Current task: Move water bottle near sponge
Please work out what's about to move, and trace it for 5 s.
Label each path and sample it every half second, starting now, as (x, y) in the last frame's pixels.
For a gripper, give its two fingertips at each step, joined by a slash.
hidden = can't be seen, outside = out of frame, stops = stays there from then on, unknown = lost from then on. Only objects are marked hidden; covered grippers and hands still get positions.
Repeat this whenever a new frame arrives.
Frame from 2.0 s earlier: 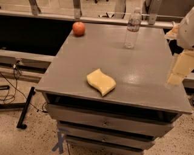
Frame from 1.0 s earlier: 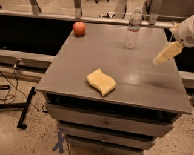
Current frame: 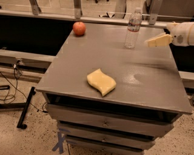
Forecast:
clear plastic water bottle: (133, 29) (133, 29) (133, 29) (129, 29) (127, 29) (131, 24) (131, 23) (128, 24) (123, 28) (120, 33) (121, 39)
robot gripper with yellow fingers: (145, 43)/(167, 25) (137, 43)/(156, 26) (129, 43)/(147, 26) (123, 37)/(133, 26) (121, 34)/(126, 26) (124, 30)/(129, 22) (125, 28)/(130, 21) (121, 29)/(127, 22) (115, 32)/(122, 25) (112, 38)/(119, 31) (113, 45)/(120, 37)

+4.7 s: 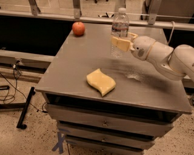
clear plastic water bottle: (119, 34) (121, 41) (122, 48) (119, 51) (118, 52) (117, 53) (116, 54) stops
robot gripper with yellow fingers: (112, 40)/(119, 32) (113, 46)/(120, 39) (113, 51)/(120, 44) (110, 55)/(118, 47) (109, 56)/(117, 48) (108, 57)/(116, 49) (108, 59)/(115, 51) (108, 62)/(117, 49) (108, 72)/(123, 44) (120, 66)/(133, 37) (131, 59)/(143, 29)

